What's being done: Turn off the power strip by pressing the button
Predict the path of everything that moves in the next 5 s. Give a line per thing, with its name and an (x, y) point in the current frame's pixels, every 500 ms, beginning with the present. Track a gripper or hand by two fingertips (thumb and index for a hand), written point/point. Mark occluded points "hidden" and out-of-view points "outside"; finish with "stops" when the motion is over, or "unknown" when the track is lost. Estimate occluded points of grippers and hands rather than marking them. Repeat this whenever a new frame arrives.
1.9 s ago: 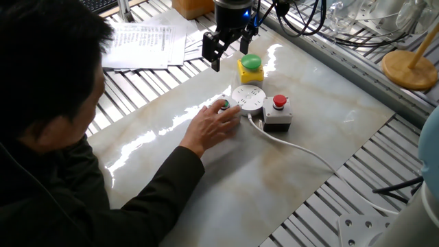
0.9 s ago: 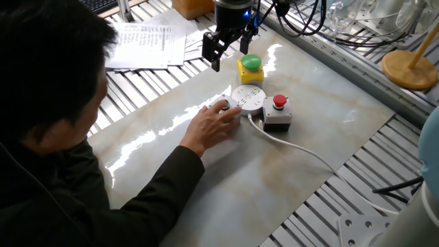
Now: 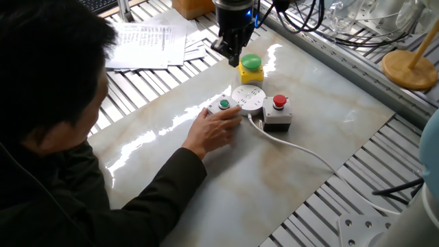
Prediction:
human hand: (206, 108)/(240, 108) (169, 107)/(183, 101) (115, 136)/(126, 122) (114, 138)/(123, 130) stops
gripper: (233, 64)/(233, 64) (239, 63)/(239, 62) (237, 65)/(237, 65) (242, 67)/(242, 67) (255, 65)/(255, 65) (252, 66)/(252, 66) (243, 80)/(243, 80) (244, 79)/(244, 79) (246, 88)/(246, 88) (249, 92)/(249, 91) (251, 94)/(251, 94)

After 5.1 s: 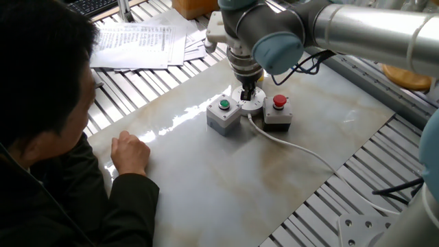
gripper: (251, 94)/(251, 94) (250, 98)/(250, 98) (239, 103)/(239, 102) (249, 94)/(249, 94) (249, 86)/(249, 85) (247, 92)/(248, 91) (249, 94)/(249, 93) (249, 94)/(249, 93) (255, 92)/(255, 92) (255, 90)/(255, 90) (248, 91)/(248, 91)

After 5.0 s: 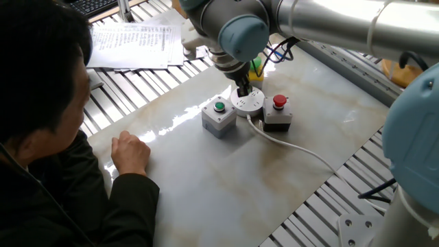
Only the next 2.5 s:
gripper: (248, 91)/(248, 91) (249, 94)/(249, 94) (250, 97)/(250, 96) (249, 98)/(249, 98) (247, 90)/(247, 90) (240, 79)/(240, 79)

